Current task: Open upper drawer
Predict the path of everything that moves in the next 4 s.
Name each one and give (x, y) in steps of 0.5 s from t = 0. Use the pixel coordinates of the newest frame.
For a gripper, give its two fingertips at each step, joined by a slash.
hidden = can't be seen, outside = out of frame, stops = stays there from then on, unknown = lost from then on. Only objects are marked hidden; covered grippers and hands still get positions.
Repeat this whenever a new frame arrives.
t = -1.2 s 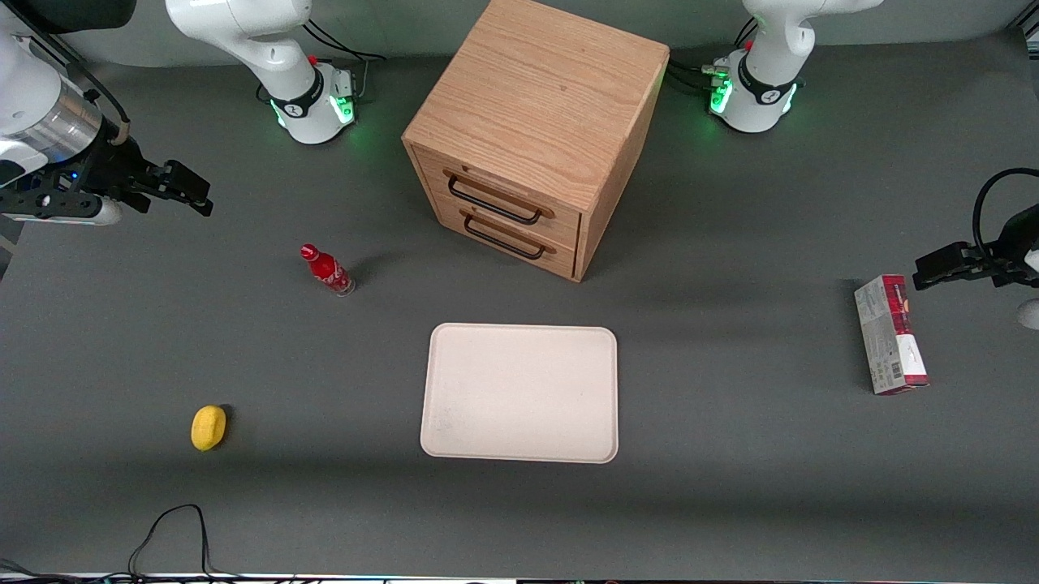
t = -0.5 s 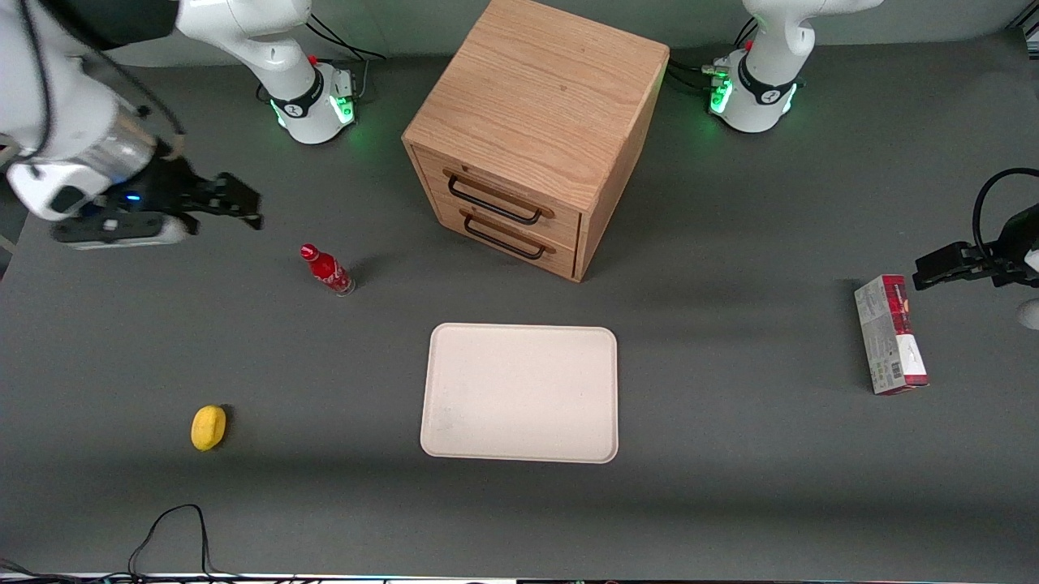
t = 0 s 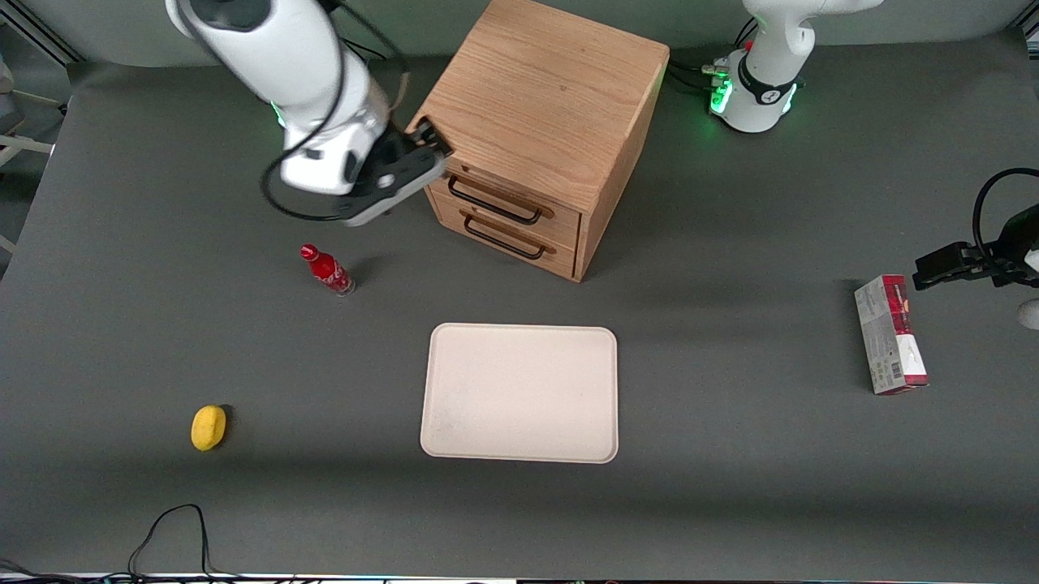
wooden upper drawer with black handle: (521, 146) (521, 146) (521, 146) (517, 154) (499, 189) (482, 223) (472, 240) (467, 248) (463, 256)
left gripper: (450, 151)/(429, 123) (469, 167)/(449, 147) (487, 184)/(470, 170) (495, 206)/(478, 197) (466, 244)/(448, 235) (437, 282)/(418, 272) (383, 288)/(367, 275) (314, 277)/(303, 258) (247, 266)/(242, 242)

